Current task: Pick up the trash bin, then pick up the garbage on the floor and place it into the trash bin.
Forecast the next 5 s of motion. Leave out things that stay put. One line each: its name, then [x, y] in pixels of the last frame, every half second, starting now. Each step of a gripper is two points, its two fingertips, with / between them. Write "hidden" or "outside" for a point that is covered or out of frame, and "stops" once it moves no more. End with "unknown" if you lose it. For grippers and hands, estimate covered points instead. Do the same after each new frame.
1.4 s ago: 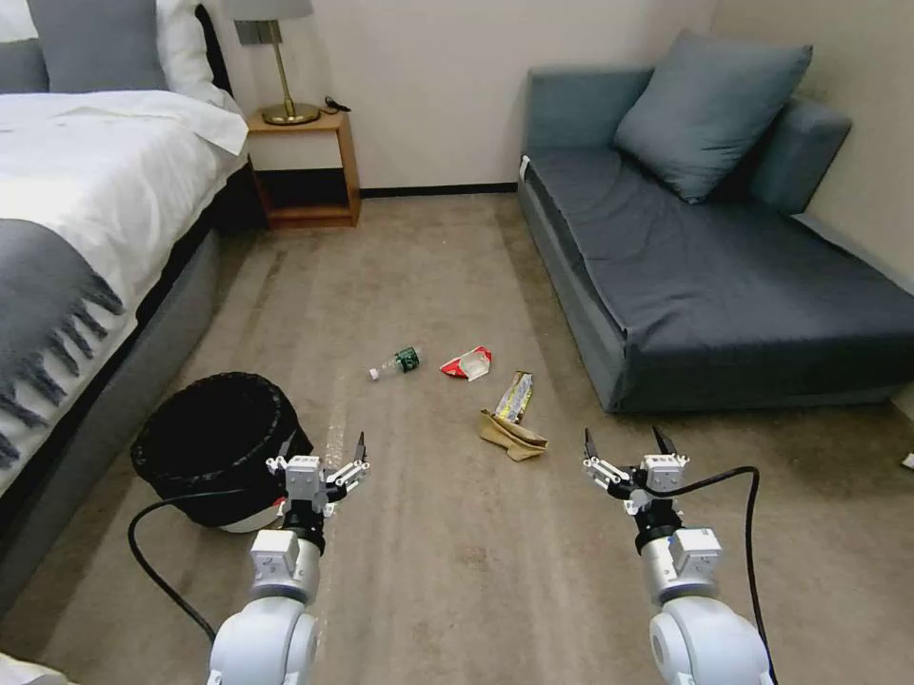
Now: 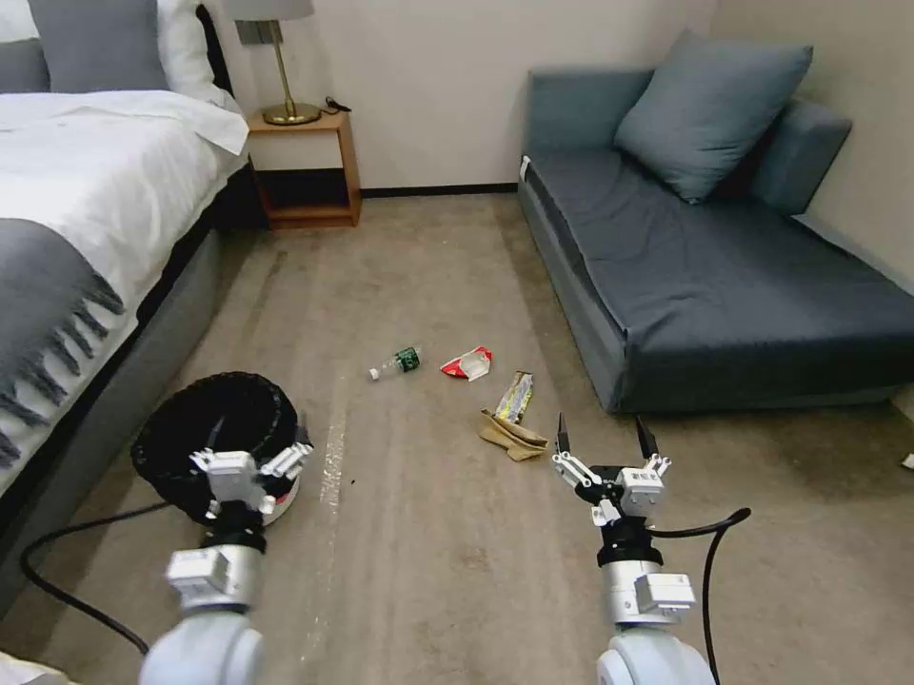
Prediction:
trash bin with black liner: [223, 451] [223, 451] [223, 451] [223, 451] [223, 451] [223, 451] [225, 450] [238, 454] [242, 477] [217, 511] [211, 524]
robot's left gripper: [230, 419]/[304, 415] [179, 408]/[245, 405] [80, 421]/[148, 415] [74, 418]/[138, 410] [127, 429]/[183, 421] [151, 432]/[189, 424] [167, 432]/[176, 430] [166, 421]/[169, 420] [175, 447]/[177, 447] [143, 483]/[145, 483] [152, 497]/[154, 497]
robot's right gripper: [638, 420]/[564, 417] [640, 419]/[568, 416] [639, 426]/[568, 422] [645, 430]/[572, 425] [655, 432]/[581, 426] [659, 433]/[585, 427] [657, 431]/[584, 425] [657, 431]/[584, 424] [646, 422]/[576, 416] [603, 414]/[537, 418] [588, 438]/[523, 448]

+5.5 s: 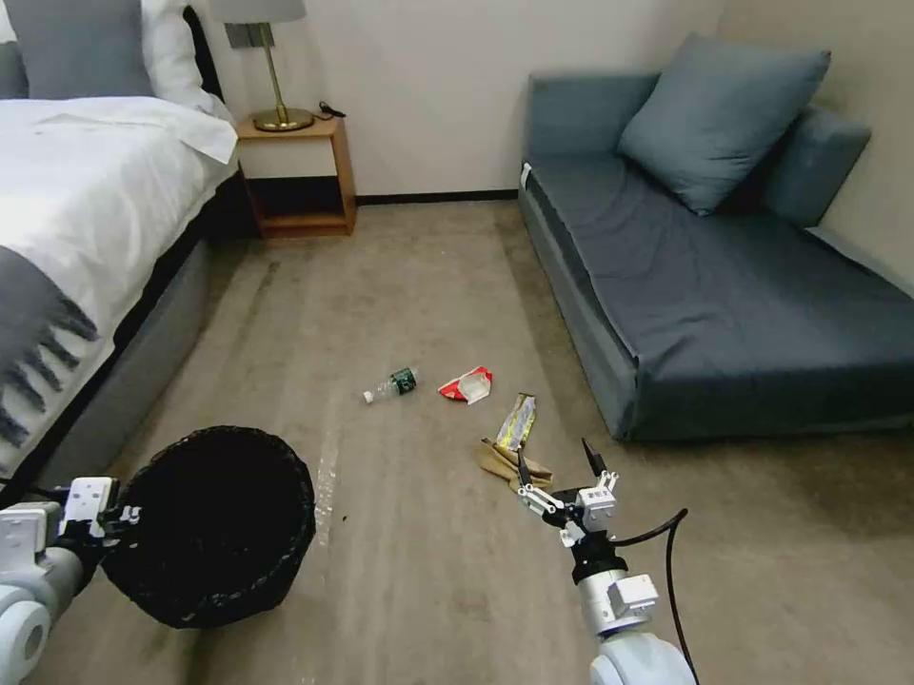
trash bin with black liner: [210, 525] [200, 525] [197, 531] [193, 538] [195, 535] [197, 534] stops
crumpled brown paper bag: [514, 465] [517, 498] [521, 538] [523, 551] [521, 550] [503, 531] [475, 500] [380, 499] [268, 507] [230, 539] [238, 547]
yellow and silver wrapper: [517, 422] [521, 448] [526, 479] [527, 488] stops
red and white wrapper: [467, 385] [468, 408] [468, 434] stops
plastic bottle with green label: [393, 385] [390, 408] [386, 434] [384, 442] stops
robot's left gripper: [143, 497]/[145, 497] [131, 497]/[133, 497] [128, 503]/[130, 503] [125, 507]/[127, 507] [128, 504]/[130, 504] [134, 502]/[136, 502] [134, 503]/[137, 503] [143, 507]/[146, 507] [147, 505]/[149, 505] [142, 509]/[144, 509] [127, 511]/[129, 511]
robot's right gripper: [584, 443]/[521, 453] [575, 448]/[513, 459] [570, 459]/[510, 471] [538, 510]/[492, 537] [536, 531]/[503, 555] [525, 539]/[513, 547] [499, 515]/[499, 515] [283, 452]/[282, 453] [215, 483]/[202, 490] [245, 461]/[194, 489] [474, 410]/[415, 441]

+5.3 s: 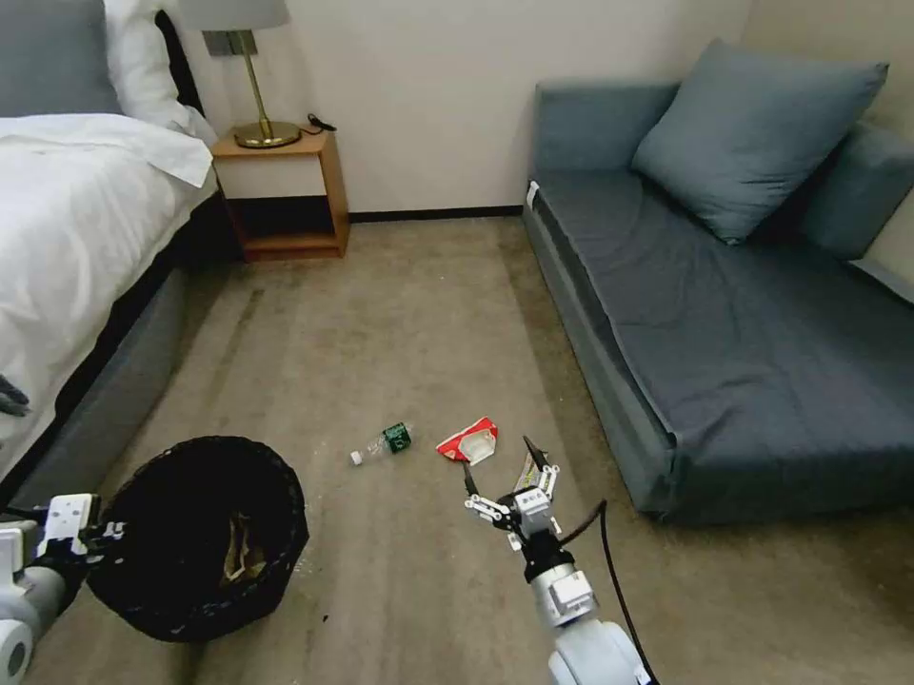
yellow and silver wrapper: [527, 488] [530, 503] [532, 518] [534, 529] [534, 529] [531, 529] [489, 492] [448, 454] [398, 431] [317, 464] [235, 497]
red and white wrapper: [468, 441] [469, 453] [469, 465] [470, 475] stops
plastic bottle with green label: [384, 442] [382, 455] [380, 468] [378, 478] stops
robot's right gripper: [527, 441]/[467, 464] [529, 447]/[470, 469] [525, 462]/[470, 485] [543, 489]/[496, 503] [549, 515]/[506, 526] [538, 526]/[518, 531] [529, 533]/[529, 533] [529, 509]/[529, 509] [389, 434]/[389, 434] [177, 455]/[177, 456] [190, 462]/[178, 471]

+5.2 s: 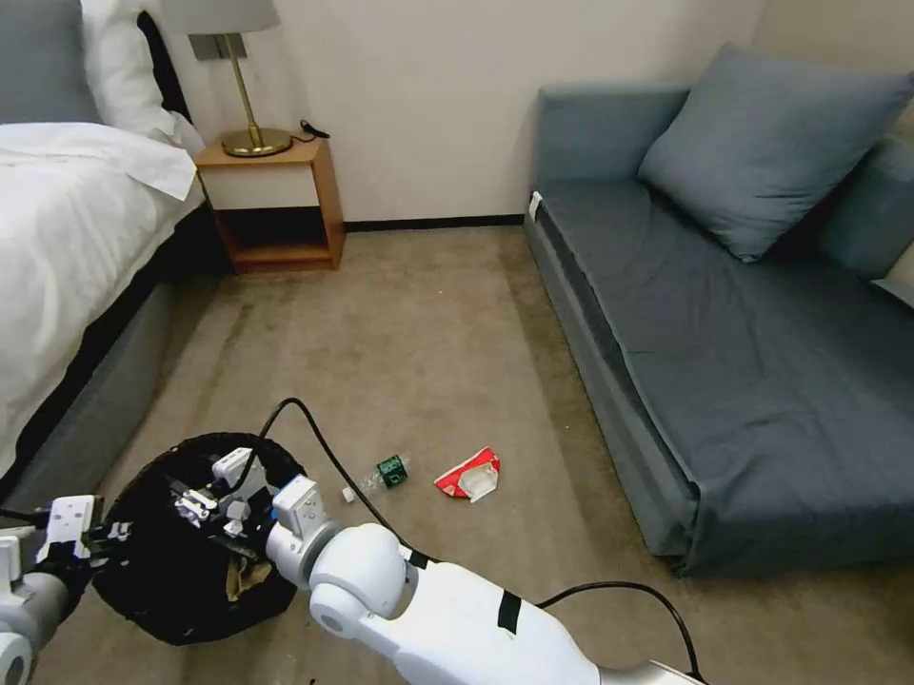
trash bin with black liner: [203, 538] [189, 538] [176, 536] [167, 534] [163, 535] [159, 537] [158, 536] [158, 537] stops
crumpled brown paper bag: [247, 561] [233, 562] [221, 561] [214, 559] [208, 559] stops
yellow and silver wrapper: [203, 511] [197, 525] [191, 532] [183, 529] [178, 531] [175, 532] [174, 532] [173, 533] stops
red and white wrapper: [470, 475] [470, 475] [470, 475] [470, 481] [470, 500] [470, 527] [471, 555] [472, 574] stops
plastic bottle with green label: [378, 478] [378, 478] [378, 478] [378, 484] [375, 503] [372, 528] [368, 557] [366, 578] stops
robot's left gripper: [135, 511]/[137, 511] [109, 512]/[112, 511] [96, 517]/[99, 517] [85, 514]/[87, 514] [81, 517]/[84, 516] [79, 516]/[81, 516] [78, 517]/[80, 516] [77, 515]/[80, 515] [81, 522]/[84, 522] stops
robot's right gripper: [197, 458]/[167, 479] [334, 384]/[276, 418] [502, 391]/[442, 418] [507, 412]/[446, 439] [496, 423]/[437, 451] [486, 433]/[429, 464] [478, 445]/[422, 478] [475, 480]/[429, 522] [502, 519]/[488, 575] [490, 543]/[484, 592] [487, 563]/[485, 581]

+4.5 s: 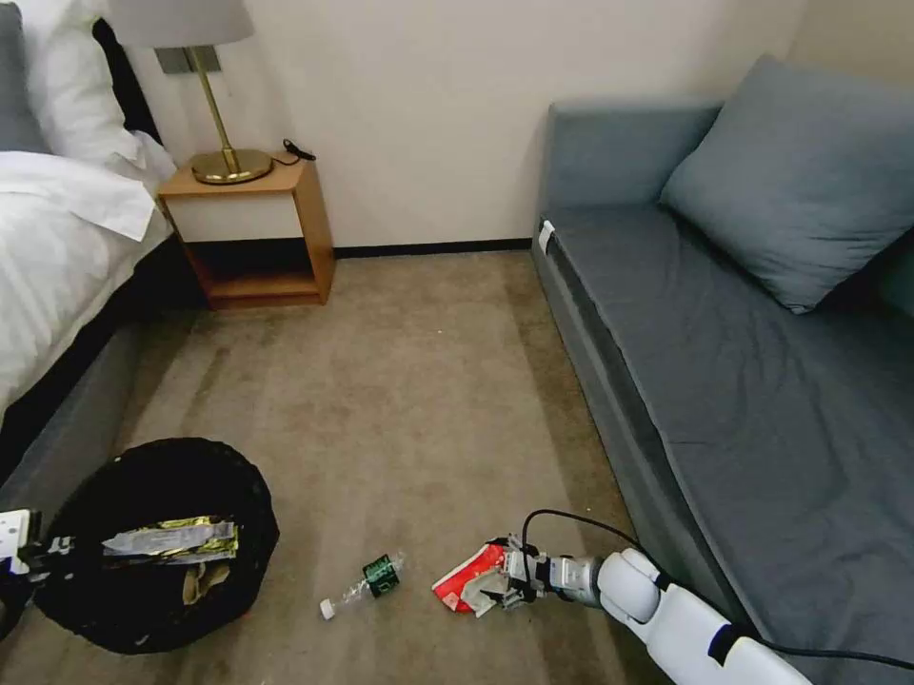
trash bin with black liner: [157, 545] [158, 544] [158, 544] [161, 545] [160, 545] [154, 537] [158, 538] [150, 535] [139, 541] [146, 543] [146, 539]
yellow and silver wrapper: [173, 541] [174, 539] [174, 539] [177, 539] [177, 539] [173, 534] [176, 534] [161, 531] [151, 535] [159, 538] [159, 533]
red and white wrapper: [474, 578] [473, 577] [468, 557] [381, 448] [226, 434] [147, 465] [169, 572] [157, 558] [149, 562] [156, 565] [156, 561]
robot's left gripper: [77, 526]/[80, 526] [79, 526]/[81, 525] [78, 525]/[80, 525] [83, 526]/[85, 525] [82, 524]/[85, 524] [78, 518]/[80, 518] [83, 518]/[86, 518] [68, 516]/[71, 516] [54, 524]/[56, 523] [63, 530]/[66, 529] [62, 523]/[65, 523]
robot's right gripper: [490, 543]/[484, 592] [487, 563]/[485, 581] [484, 561]/[484, 561] [402, 462]/[402, 462] [256, 444]/[255, 444] [171, 479]/[170, 479] [188, 467]/[152, 503] [352, 457]/[318, 516] [407, 506]/[399, 567] [399, 529]/[399, 587] [388, 544]/[394, 599]

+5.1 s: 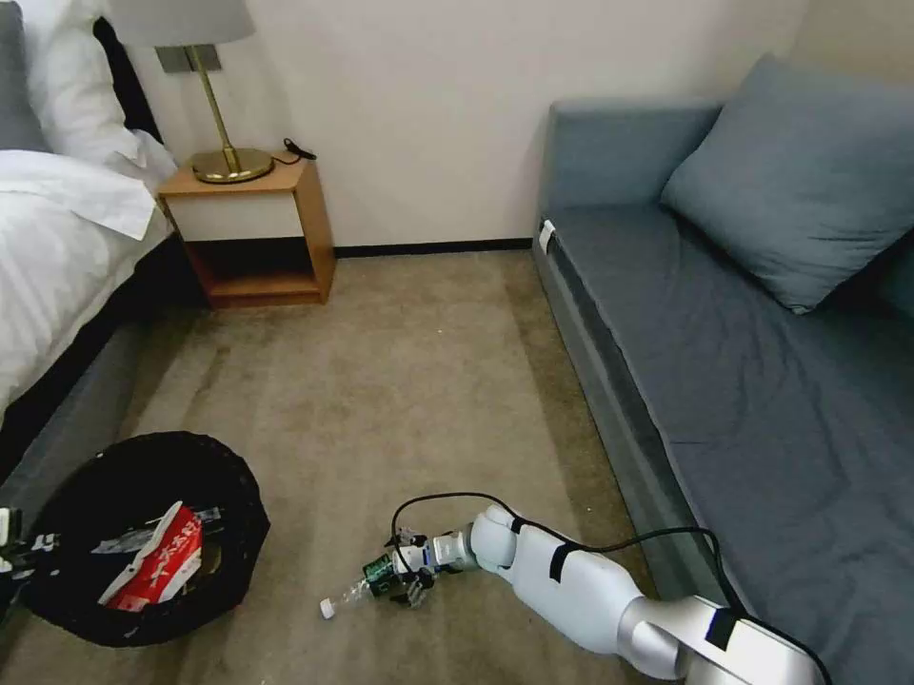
trash bin with black liner: [146, 538] [143, 535] [154, 538] [171, 524] [177, 525] [181, 524] [183, 522] [183, 519] [183, 516] [188, 513] [190, 511]
crumpled brown paper bag: [203, 559] [200, 557] [210, 558] [224, 545] [229, 546] [233, 546] [236, 545] hidden hidden hidden hidden
yellow and silver wrapper: [158, 532] [156, 529] [166, 532] [181, 518] [187, 519] [191, 518] [193, 516] [193, 513] [193, 509] [198, 506] [200, 503]
red and white wrapper: [156, 559] [153, 557] [165, 559] [180, 544] [187, 547] [191, 547] [193, 546] [188, 541] [182, 537] [186, 533] [187, 530]
plastic bottle with green label: [366, 584] [367, 578] [385, 510] [347, 422] [172, 425] [137, 435] [144, 449] [180, 477] [216, 504] [235, 512] [237, 509]
robot's left gripper: [62, 524]/[65, 523] [60, 521]/[62, 520] [68, 523]/[71, 522] [90, 508]/[93, 507] [100, 507]/[103, 507] [106, 503]/[109, 503] [109, 501]/[111, 501] [108, 501]/[111, 500] [102, 500]/[104, 499] [109, 495]/[111, 495] [112, 493]/[114, 492]
robot's right gripper: [387, 546]/[392, 597] [391, 555]/[393, 579] [408, 500]/[404, 520] [375, 430]/[361, 448] [214, 433]/[192, 458] [173, 450]/[149, 472] [194, 443]/[148, 489] [204, 433]/[139, 494] [371, 373]/[316, 411] [549, 375]/[490, 395] [649, 418]/[582, 426]

